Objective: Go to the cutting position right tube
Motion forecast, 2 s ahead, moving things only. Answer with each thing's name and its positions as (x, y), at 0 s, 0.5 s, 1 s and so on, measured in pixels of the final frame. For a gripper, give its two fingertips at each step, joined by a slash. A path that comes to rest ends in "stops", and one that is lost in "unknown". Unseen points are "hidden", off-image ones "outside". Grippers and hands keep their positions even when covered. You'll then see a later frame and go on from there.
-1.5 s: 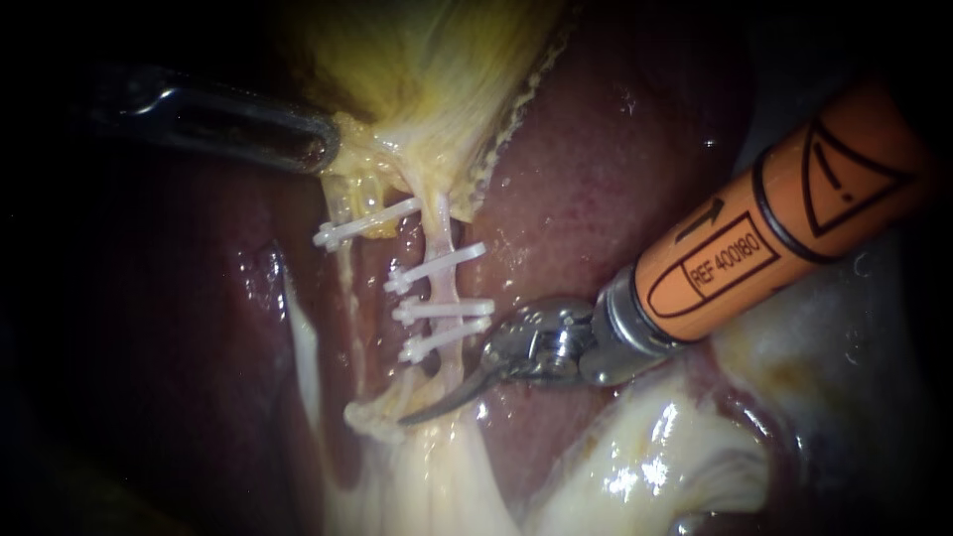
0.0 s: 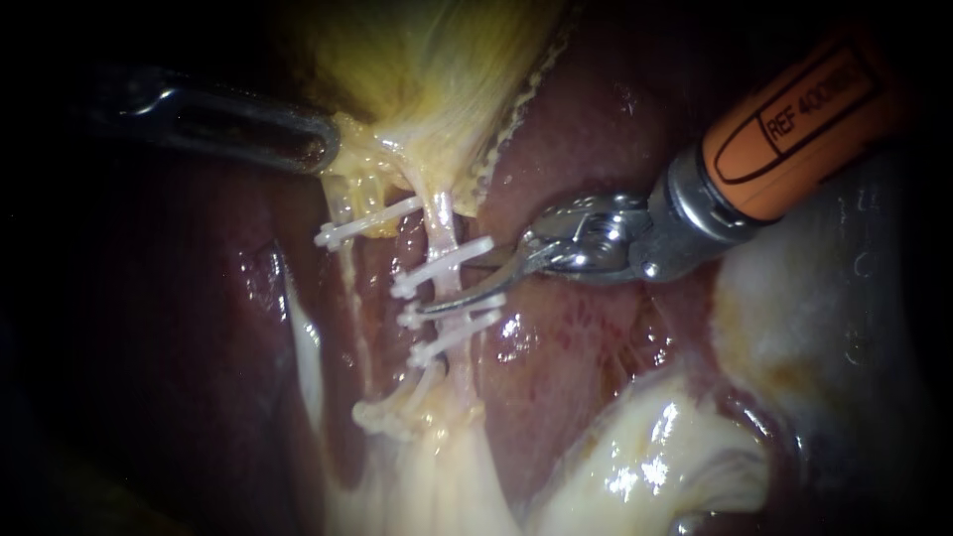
pale tube with three white clips: (448, 293) (440, 293) (431, 293) (419, 296) (402, 302)
right gripper: (414, 310)/(432, 268) (386, 317)/(402, 275) (358, 325)/(372, 283) (336, 337)/(340, 288) (323, 356)/(302, 290)

